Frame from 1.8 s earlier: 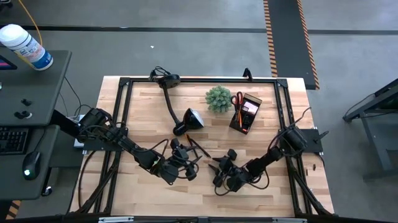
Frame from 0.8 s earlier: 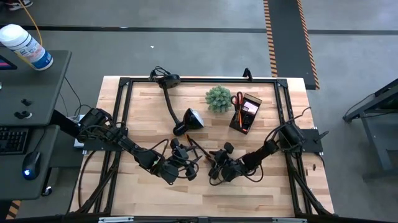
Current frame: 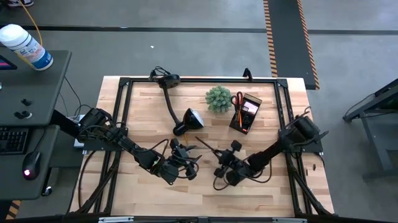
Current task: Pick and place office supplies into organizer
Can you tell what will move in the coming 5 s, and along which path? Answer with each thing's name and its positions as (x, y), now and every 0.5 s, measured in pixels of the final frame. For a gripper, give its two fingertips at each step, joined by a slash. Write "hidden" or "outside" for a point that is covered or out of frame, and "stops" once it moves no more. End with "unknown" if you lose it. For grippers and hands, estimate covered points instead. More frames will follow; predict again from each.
black marker: (207, 146) (220, 138) (220, 138) (220, 138) (220, 138) (222, 138) (223, 139) (225, 133) (228, 125) (230, 118) (233, 112)
robot's left gripper: (197, 147)/(202, 155) (197, 144)/(202, 152) (210, 142)/(213, 153) (215, 135)/(217, 144) (214, 128)/(215, 136) (214, 129)/(214, 134) (214, 131)/(214, 132) (215, 126)/(216, 127) (218, 118)/(218, 119) (218, 118)/(218, 119) (231, 109)/(231, 109)
robot's right gripper: (213, 152)/(214, 151) (228, 146)/(229, 145) (233, 145)/(234, 144) (232, 147)/(233, 145) (229, 148)/(230, 146) (228, 147)/(229, 145) (228, 146)/(229, 145) (239, 148)/(243, 143) (239, 144)/(240, 143) (252, 113)/(252, 113) (258, 116)/(258, 116)

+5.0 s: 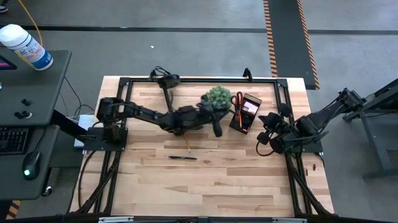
robot's left gripper: (231, 109)/(231, 109) (242, 108)/(243, 109) (240, 105)/(241, 106) (240, 106)/(242, 109) (242, 108)/(244, 115) (236, 140)/(237, 144) (223, 154)/(223, 157) (207, 155)/(208, 158) (185, 151)/(186, 154) (176, 156)/(177, 159) (169, 156)/(169, 158)
robot's right gripper: (258, 116)/(258, 116) (258, 121)/(258, 121) (257, 122)/(257, 122) (257, 122)/(257, 122) (257, 123)/(257, 123) (247, 133)/(247, 133) (237, 147)/(237, 147) (230, 154)/(230, 154) (228, 153)/(228, 153) (226, 155)/(226, 155) (226, 156)/(226, 156)

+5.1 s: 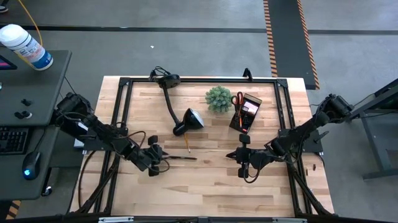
black pen: (183, 158) (183, 158) (183, 158) (183, 158) (183, 158) (183, 158) (183, 158) (183, 158) (183, 156) (187, 155) (196, 157)
robot's left gripper: (168, 156)/(168, 158) (166, 156)/(166, 158) (166, 153)/(166, 156) (167, 155)/(167, 157) (167, 156)/(167, 159) (168, 153)/(168, 159) (172, 155)/(172, 162) (179, 156)/(179, 163) (182, 153)/(182, 156) (185, 157)/(185, 158) (196, 157)/(196, 158)

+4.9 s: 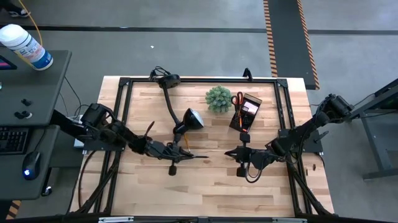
black pen: (194, 157) (202, 156) (206, 155) (207, 153) (210, 148) (216, 144) (219, 140) (220, 138) (220, 138) (223, 136) (229, 131)
robot's left gripper: (193, 157)/(193, 157) (201, 156)/(201, 156) (206, 155)/(206, 156) (206, 154)/(206, 155) (211, 148)/(211, 149) (218, 144)/(218, 145) (220, 138)/(220, 139) (220, 138)/(220, 138) (220, 138)/(220, 139) (221, 137)/(220, 140) (221, 131)/(221, 139)
robot's right gripper: (224, 154)/(225, 154) (220, 157)/(220, 155) (222, 161)/(223, 152) (242, 146)/(245, 138) (237, 149)/(238, 140) (237, 146)/(236, 138) (238, 142)/(238, 134) (228, 140)/(228, 132) (224, 141)/(224, 134) (223, 137)/(223, 135) (224, 127)/(224, 126)

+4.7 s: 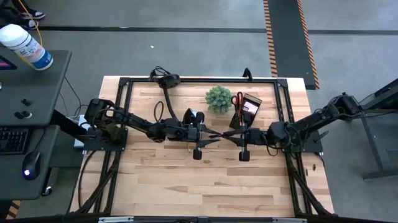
black pen: (225, 136) (232, 128) (239, 121) (245, 115) (244, 116) (243, 116) stops
robot's left gripper: (221, 134)/(221, 139) (221, 131)/(221, 139) (221, 132)/(221, 140) (221, 132)/(221, 140) (221, 132)/(221, 140) (220, 133)/(220, 141) (216, 146)/(216, 153) (205, 150)/(207, 156) (193, 153)/(196, 159) (189, 155)/(193, 159) (187, 157)/(189, 159)
robot's right gripper: (222, 136)/(222, 134) (231, 119)/(232, 117) (244, 106)/(245, 105) (243, 104)/(244, 103) (240, 109)/(243, 106) (238, 111)/(243, 105) (235, 123)/(238, 116) (230, 137)/(233, 130) (221, 147)/(225, 141) (210, 153)/(213, 148) (210, 153)/(213, 148)

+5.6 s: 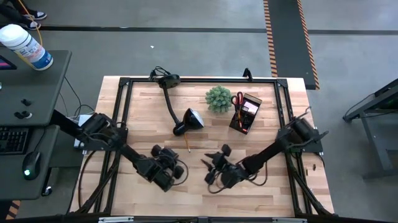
orange pencil: (186, 138) (186, 138) (186, 138) (186, 138) (186, 138) (185, 139) (193, 146) (215, 154) (229, 156) stops
black desk lamp: (178, 106) (178, 106) (178, 106) (178, 106) (178, 106) (172, 107) (169, 108) stops
robot's left gripper: (178, 155)/(179, 156) (170, 154)/(170, 154) stops
robot's right gripper: (202, 159)/(205, 154) (190, 152)/(193, 149) (189, 152)/(192, 149) (187, 151)/(191, 147) (186, 151)/(190, 147) (195, 150)/(195, 150) (206, 156)/(206, 156) (225, 167)/(225, 166) (235, 163)/(235, 163) (251, 161)/(251, 161) (264, 167)/(264, 167)

